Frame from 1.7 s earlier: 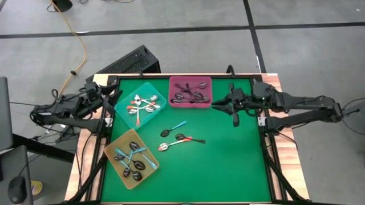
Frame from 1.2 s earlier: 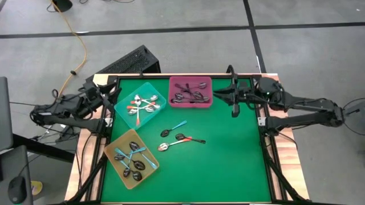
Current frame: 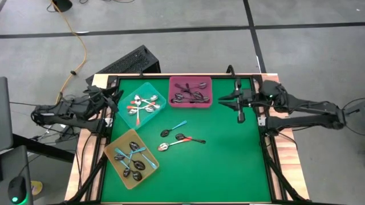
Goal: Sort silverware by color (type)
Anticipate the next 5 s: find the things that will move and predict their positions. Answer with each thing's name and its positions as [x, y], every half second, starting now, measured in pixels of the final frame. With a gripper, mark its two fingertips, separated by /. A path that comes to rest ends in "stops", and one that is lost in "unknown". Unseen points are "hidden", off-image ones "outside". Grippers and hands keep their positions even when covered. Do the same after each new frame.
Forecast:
robot's left gripper: [118, 87]/[123, 90] [118, 87]/[123, 90] [118, 87]/[123, 90] [118, 87]/[124, 91] [121, 91]/[126, 95] [124, 94]/[127, 98] [132, 100]/[133, 105] [134, 102]/[135, 107] [134, 100]/[136, 105] stops
robot's right gripper: [218, 102]/[218, 98] [224, 101]/[223, 97] [224, 100]/[224, 97] [220, 102]/[219, 98] [219, 102]/[219, 98] [212, 105]/[212, 102] [198, 113]/[198, 109] [203, 105]/[202, 102] [241, 104]/[241, 99] [244, 107]/[244, 103] [242, 106]/[242, 102]

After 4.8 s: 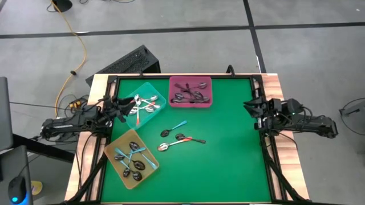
robot's left gripper: [134, 98]/[136, 102] [134, 98]/[136, 103] [135, 100]/[137, 104] [137, 101]/[139, 105] [138, 103]/[137, 108] [139, 106]/[137, 111] [138, 106]/[136, 111] [136, 104]/[134, 109] [130, 100]/[127, 104] [132, 103]/[131, 107] [132, 103]/[133, 107]
robot's right gripper: [243, 105]/[243, 102] [238, 108]/[238, 104] [231, 115]/[231, 112] [228, 116]/[227, 113] [223, 116]/[222, 113] [215, 113]/[214, 110] [206, 113]/[206, 110] [201, 113]/[201, 110] [200, 103]/[200, 100] [198, 107]/[198, 104] [191, 119]/[192, 116]

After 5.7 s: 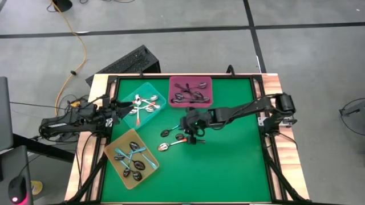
silver spoon with red handle: [174, 144] [174, 144] [174, 144] [174, 144] [174, 146] [174, 144] [174, 136] [171, 120] [167, 104] [157, 91] [147, 87]
robot's left gripper: [132, 103]/[134, 107] [133, 103]/[134, 107] [133, 103]/[135, 107] [133, 103]/[135, 107] [133, 103]/[135, 107] [133, 103]/[135, 107] [132, 102]/[134, 105] [126, 92]/[126, 96] [108, 81]/[108, 87] [103, 79]/[103, 84] [102, 78]/[102, 83]
robot's right gripper: [178, 130]/[178, 127] [171, 138]/[171, 135] [172, 144]/[172, 140] [174, 146]/[173, 139] [174, 149]/[174, 143] [175, 144]/[175, 144] [172, 137]/[172, 137] [169, 123]/[170, 123] [160, 107]/[160, 107] [155, 90]/[156, 90] [146, 87]/[146, 87]

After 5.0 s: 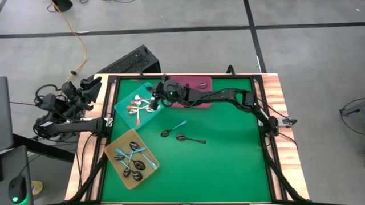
silver spoon with red handle: [147, 87] [139, 97] [140, 99] [141, 101] [141, 104] stops
robot's left gripper: [102, 78]/[102, 83] [102, 79]/[102, 84] [103, 79]/[103, 83] [102, 77]/[102, 81] [101, 77]/[102, 81] [102, 77]/[103, 81] [103, 77]/[105, 81] [115, 83]/[118, 87] [122, 89]/[124, 93] stops
robot's right gripper: [146, 87]/[146, 87] [137, 98]/[137, 97] [139, 101]/[139, 101] [141, 103]/[141, 102] [141, 103]/[141, 101] [141, 103]/[141, 101] [140, 92]/[141, 89] [169, 94]/[169, 91] [191, 121]/[190, 119] [166, 137]/[165, 134] [174, 135]/[174, 132]

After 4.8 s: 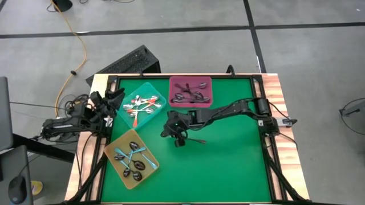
all-black spoon: [190, 139] [190, 139] [190, 139] [190, 139] [190, 139] [186, 136] [182, 133] [183, 111] [184, 93] [188, 95] [186, 97]
robot's right gripper: [166, 135]/[165, 132] [190, 134]/[191, 131] [191, 141]/[192, 136] [190, 139]/[191, 134] [190, 136]/[190, 136] [187, 139]/[187, 138] [181, 133]/[181, 133] [177, 111]/[177, 111] [187, 84]/[187, 84] [189, 90]/[189, 90] [188, 93]/[189, 91]

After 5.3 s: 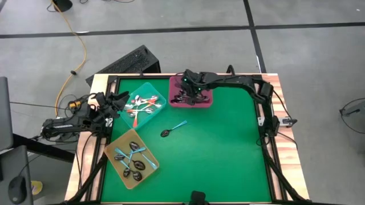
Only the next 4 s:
black spoon with blue handle: [173, 129] [173, 129] [173, 129] [173, 129] [172, 131] [171, 130] [170, 129] [169, 123] [157, 122]
robot's right gripper: [187, 93]/[188, 89] [175, 102]/[175, 97] [166, 129]/[165, 124] [169, 132]/[168, 128] [169, 135]/[168, 130] [170, 133]/[170, 129] [170, 131]/[170, 131] [168, 130]/[168, 130] [156, 121]/[156, 121]

